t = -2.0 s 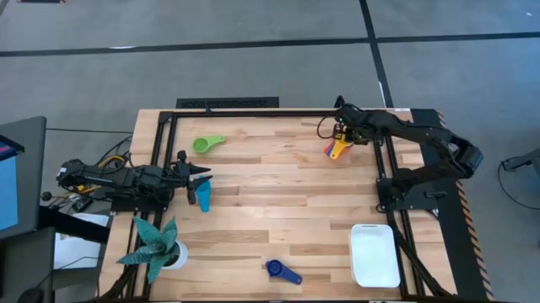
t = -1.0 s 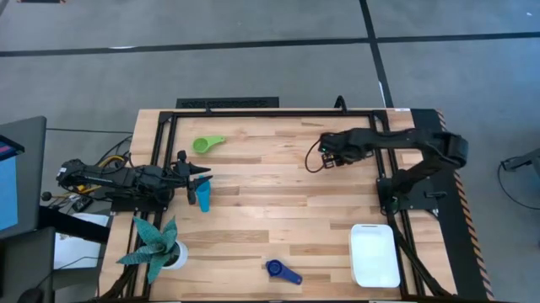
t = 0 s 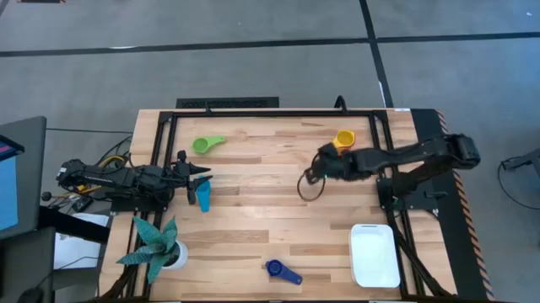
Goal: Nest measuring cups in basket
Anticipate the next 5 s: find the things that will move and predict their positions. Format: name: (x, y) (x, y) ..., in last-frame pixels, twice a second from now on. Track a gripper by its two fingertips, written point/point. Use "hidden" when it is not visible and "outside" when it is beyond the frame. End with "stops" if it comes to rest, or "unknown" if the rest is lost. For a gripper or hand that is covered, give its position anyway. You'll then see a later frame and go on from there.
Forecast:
green measuring cup: (207, 144) (207, 144) (207, 144) (207, 144) (207, 144) (207, 144) (207, 144) (211, 149) (219, 157) (245, 178) (262, 192)
robot's left gripper: (211, 170)/(212, 176) (211, 170)/(212, 176) (211, 170)/(213, 174) (207, 161)/(210, 165) (193, 145)/(197, 146) (186, 140)/(193, 141) (189, 139)/(195, 140) (194, 145)/(197, 146) (213, 150)/(213, 150) (248, 163)/(248, 164) (265, 176)/(265, 176)
robot's right gripper: (314, 164)/(317, 162) (285, 183)/(287, 180) (286, 186)/(288, 182) (282, 187)/(285, 184) (282, 178)/(285, 174) (282, 178)/(284, 175) (281, 180)/(284, 177) (280, 185)/(283, 182) (280, 186)/(282, 183) (274, 186)/(276, 183) (271, 206)/(273, 196)

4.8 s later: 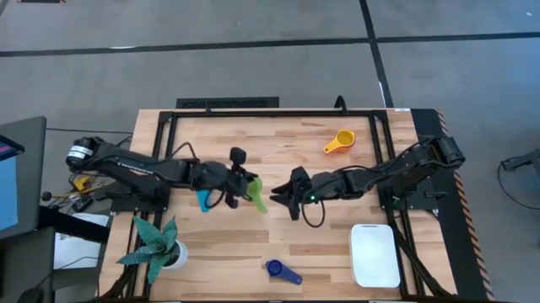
green measuring cup: (256, 192) (270, 193) (274, 194) (278, 187) (302, 164) (334, 142) (349, 138) (348, 141) (346, 141) (344, 140) (341, 140)
robot's left gripper: (258, 175)/(258, 175) (272, 178)/(272, 179) (275, 177)/(275, 177) (276, 174)/(276, 177) (262, 158)/(266, 168) stops
robot's right gripper: (270, 197)/(272, 191) (274, 203)/(277, 194) (275, 203)/(277, 198) (278, 199)/(278, 198) (313, 159)/(313, 159) (336, 141)/(336, 141) (342, 140)/(342, 141) (342, 144)/(342, 145) (338, 144)/(338, 145) (336, 142)/(336, 146) (325, 147)/(327, 152)

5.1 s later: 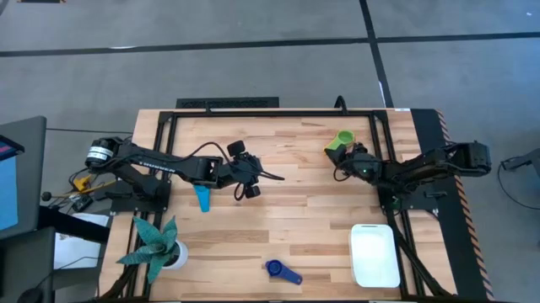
robot's left gripper: (259, 158)/(262, 168) (250, 161)/(253, 171) (245, 165)/(248, 173) (245, 164)/(248, 173) (231, 164)/(236, 173) (196, 173)/(203, 178) (196, 176)/(203, 181) (204, 180)/(208, 184) (205, 179)/(208, 182) (206, 183)/(207, 184) (215, 185)/(215, 185)
robot's right gripper: (324, 149)/(326, 153) (316, 161)/(318, 162) (324, 159)/(326, 160) (332, 152)/(332, 152) (326, 155)/(327, 155) (312, 176)/(312, 175) (309, 183)/(309, 182) (309, 187)/(310, 186) (309, 187)/(310, 186) (308, 190)/(309, 188) (309, 192)/(309, 191)

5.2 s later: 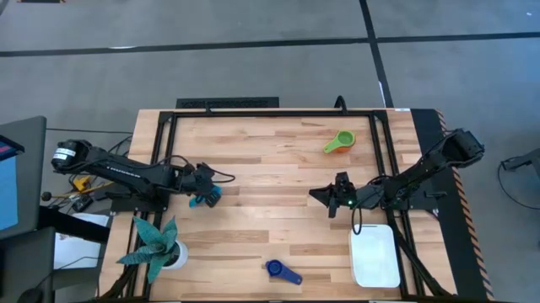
light blue measuring cup: (207, 194) (208, 195) (208, 195) (208, 195) (209, 194) (219, 188) (233, 181) (241, 179) (245, 180) (250, 176) (265, 172)
robot's left gripper: (215, 185)/(216, 185) (209, 180)/(214, 185) (208, 183)/(213, 188) (202, 182)/(207, 187) (209, 185)/(210, 186) (232, 180)/(232, 180) (231, 176)/(233, 179) (241, 170)/(246, 175) (240, 173)/(244, 178) (257, 167)/(258, 167) (264, 159)/(265, 159)
robot's right gripper: (309, 192)/(309, 191) (309, 192)/(309, 191) (309, 192)/(309, 191) (309, 193)/(309, 191) (309, 193)/(309, 191) (309, 191)/(309, 189) (309, 194)/(310, 193) (309, 194)/(310, 193) (309, 193)/(310, 191) (297, 190)/(298, 188) (276, 194)/(278, 187)

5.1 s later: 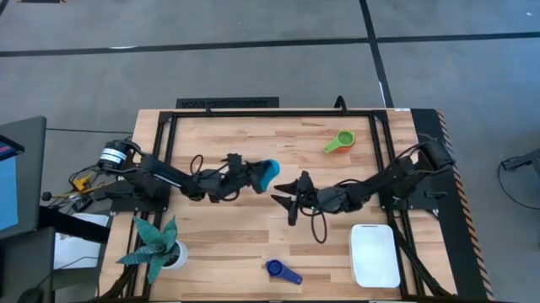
light blue measuring cup: (268, 173) (277, 174) (278, 173) (318, 153) (338, 140) stops
robot's left gripper: (270, 159)/(270, 160) (279, 162)/(279, 163) (277, 163)/(280, 166) (276, 167)/(280, 173) (273, 171)/(277, 177) (273, 172)/(276, 179) (273, 172)/(276, 179) (272, 173)/(276, 179) (265, 178)/(268, 185) (262, 201)/(264, 207) (265, 209)/(266, 216)
robot's right gripper: (272, 195)/(275, 186) (271, 185)/(274, 180) (274, 181)/(274, 181) (311, 161)/(311, 161) (331, 142)/(331, 142) (334, 144)/(335, 144) (332, 144)/(333, 146) (330, 143)/(331, 147) (321, 156)/(323, 158) (312, 183)/(313, 181) (296, 213)/(297, 210)

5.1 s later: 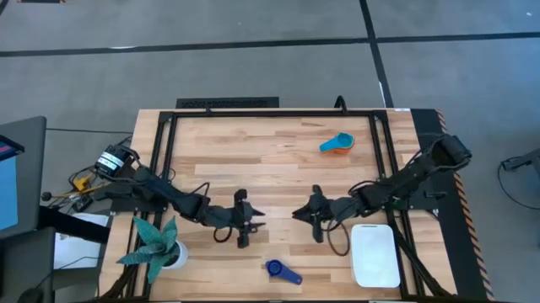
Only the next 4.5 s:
dark blue measuring cup: (283, 272) (283, 272) (283, 272) (283, 272) (283, 270) (283, 268) (291, 221) (319, 166) (332, 145) (336, 143)
robot's left gripper: (266, 214)/(267, 222) (263, 230)/(263, 241) (258, 232)/(259, 243) (257, 229)/(258, 240) (255, 224)/(257, 235) (254, 223)/(257, 234) (255, 215)/(258, 225) (256, 209)/(260, 219) stops
robot's right gripper: (293, 216)/(293, 212) (287, 215)/(287, 212) (275, 248)/(276, 242) (272, 259)/(271, 248) (275, 264)/(273, 257) (272, 259)/(272, 257) (284, 211)/(284, 211) (322, 155)/(323, 154) (341, 135)/(342, 135) (346, 140)/(348, 141)

